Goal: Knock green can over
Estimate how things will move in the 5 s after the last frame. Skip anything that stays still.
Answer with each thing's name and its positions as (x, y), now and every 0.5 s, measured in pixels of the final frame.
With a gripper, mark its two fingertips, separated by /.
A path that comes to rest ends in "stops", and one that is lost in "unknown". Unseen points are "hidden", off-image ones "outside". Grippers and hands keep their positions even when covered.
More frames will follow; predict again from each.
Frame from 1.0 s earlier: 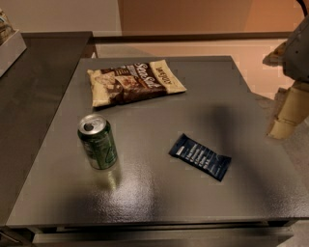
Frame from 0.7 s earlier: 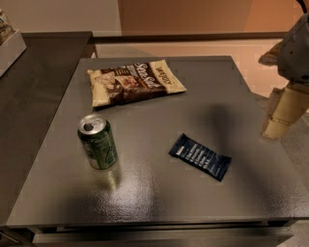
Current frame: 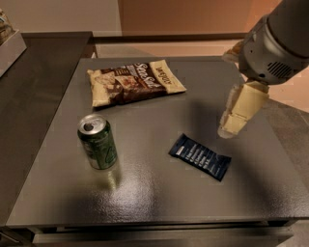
green soda can: (98, 142) (98, 142) (98, 142) (98, 142) (98, 142) (98, 142) (98, 142) (101, 136) (104, 130) (125, 116) (148, 105)
robot gripper: (224, 134)/(224, 57) (195, 140)/(193, 65) (167, 145)/(163, 72) (142, 151)/(136, 80) (126, 159)/(115, 89) (113, 163)/(100, 96) (102, 163)/(90, 105) (103, 151)/(95, 111) (103, 139)/(100, 118) (124, 126)/(121, 104) (148, 114)/(145, 94)

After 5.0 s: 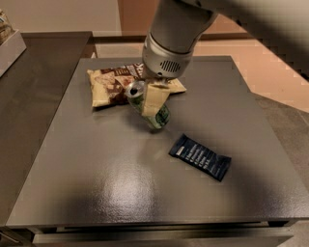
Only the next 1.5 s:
green soda can: (148, 105) (158, 105) (162, 107) (142, 128)
robot gripper: (148, 114)/(145, 94) (158, 115)/(155, 95) (163, 119)/(160, 98) (165, 132)/(158, 87)

